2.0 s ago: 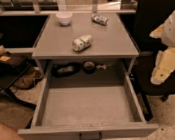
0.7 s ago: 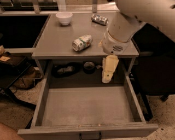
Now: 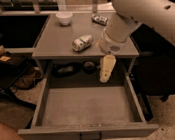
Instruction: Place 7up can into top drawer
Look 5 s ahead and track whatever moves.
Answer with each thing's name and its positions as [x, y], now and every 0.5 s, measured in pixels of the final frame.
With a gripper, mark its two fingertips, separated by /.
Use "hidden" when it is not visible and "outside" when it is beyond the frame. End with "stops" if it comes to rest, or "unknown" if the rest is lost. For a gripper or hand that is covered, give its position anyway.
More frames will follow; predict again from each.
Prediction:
robot gripper: [103, 81]/[97, 45] [88, 70]/[80, 38] [72, 57]/[62, 27] [74, 55]/[65, 27] [80, 51]/[71, 25] [87, 48]/[82, 23] [90, 49]/[86, 25] [89, 51]/[86, 29] [87, 52]/[83, 32] [86, 50]/[84, 36] [88, 47]/[86, 34]

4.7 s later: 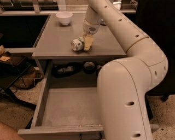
white and green 7up can: [82, 43] [85, 39] [86, 33] [87, 31] [87, 37] [87, 45] [88, 53] [89, 65] [91, 72] [94, 77] [97, 85]
robot gripper: [86, 50]/[83, 36] [90, 46]/[87, 33] [92, 42]/[91, 26] [94, 41]/[92, 23] [94, 46]/[92, 29] [94, 55]/[93, 38] [93, 63]/[94, 46] [94, 75]/[95, 58] [95, 81]/[97, 65] [98, 86]/[99, 71] [101, 94]/[103, 79]

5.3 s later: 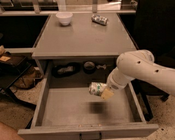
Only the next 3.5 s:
white and green 7up can: [99, 89] [96, 93] [88, 94] stops
robot gripper: [103, 99]/[105, 84] [99, 103]/[101, 88] [92, 103]/[93, 88] [91, 103]/[92, 88] stops

